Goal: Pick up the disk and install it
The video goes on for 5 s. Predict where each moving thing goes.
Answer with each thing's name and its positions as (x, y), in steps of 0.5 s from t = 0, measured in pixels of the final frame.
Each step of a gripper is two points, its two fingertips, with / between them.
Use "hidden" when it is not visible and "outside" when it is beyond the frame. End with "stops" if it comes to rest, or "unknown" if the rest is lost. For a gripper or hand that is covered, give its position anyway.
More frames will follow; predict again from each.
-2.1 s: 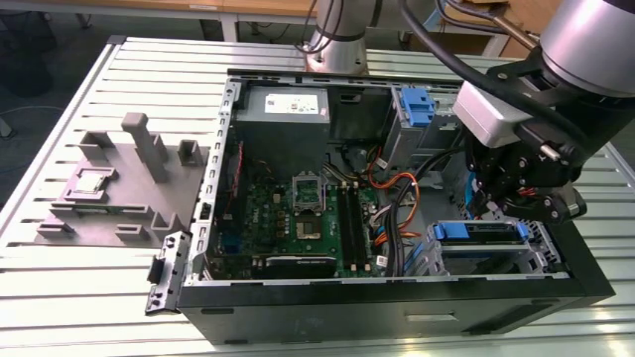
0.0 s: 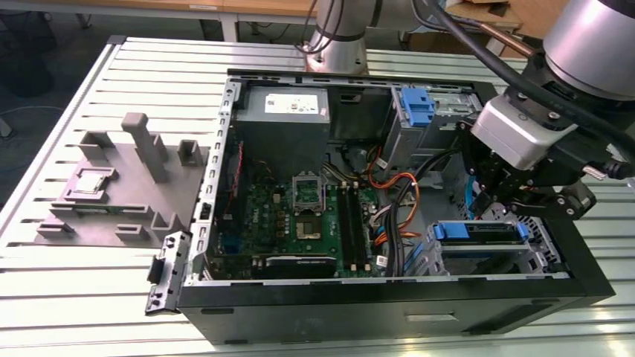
orange-wired power cable connector: (477, 213) (482, 210) (486, 207) (490, 204) (491, 203) (493, 202) (497, 199) (500, 197) (503, 197) stops
gripper: (481, 209)/(481, 209) (488, 208)/(488, 208) (494, 207)/(494, 207) (506, 206)/(506, 206) (507, 205)/(507, 205) (510, 204)/(510, 204) (515, 199)/(515, 199) (519, 195)/(519, 195) (522, 190)/(523, 191) (521, 187)/(527, 191) (517, 184)/(530, 192)

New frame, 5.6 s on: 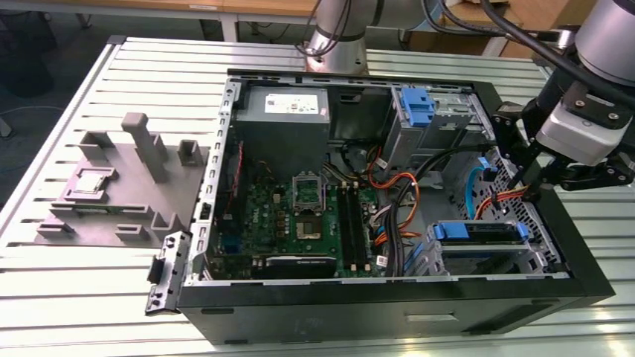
gripper: (517, 183)/(529, 190) (517, 183)/(529, 190) (517, 183)/(529, 190) (517, 183)/(530, 190) (521, 183)/(534, 189) (520, 182)/(534, 188) (522, 183)/(535, 189) (526, 185)/(539, 190) (528, 185)/(542, 190) (530, 187)/(544, 192) (532, 189)/(546, 193)

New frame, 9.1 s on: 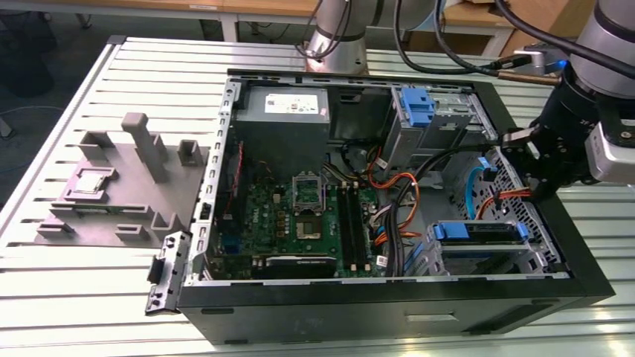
orange-wired power cable connector: (511, 194) (510, 194) (509, 194) (507, 194) (506, 195) (505, 196) (504, 197) (501, 198) (498, 199) stops
gripper: (538, 191)/(545, 192) (540, 190)/(547, 190) (537, 190)/(544, 191) (532, 191)/(539, 192) (533, 194)/(540, 195) (528, 194)/(534, 195) (529, 196)/(535, 198) (524, 198)/(530, 200) (520, 199)/(527, 201) (521, 202)/(528, 205) (520, 205)/(527, 208)

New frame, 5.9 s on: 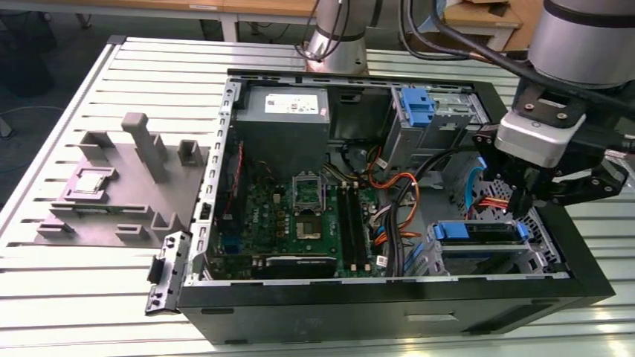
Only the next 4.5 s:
gripper: (518, 207)/(524, 210) (518, 209)/(524, 213) (513, 205)/(519, 209) (511, 206)/(517, 210) (511, 209)/(516, 213) (510, 212)/(515, 216) (509, 214)/(514, 219) (508, 215)/(512, 219) (502, 206)/(506, 210) (503, 207)/(506, 212)

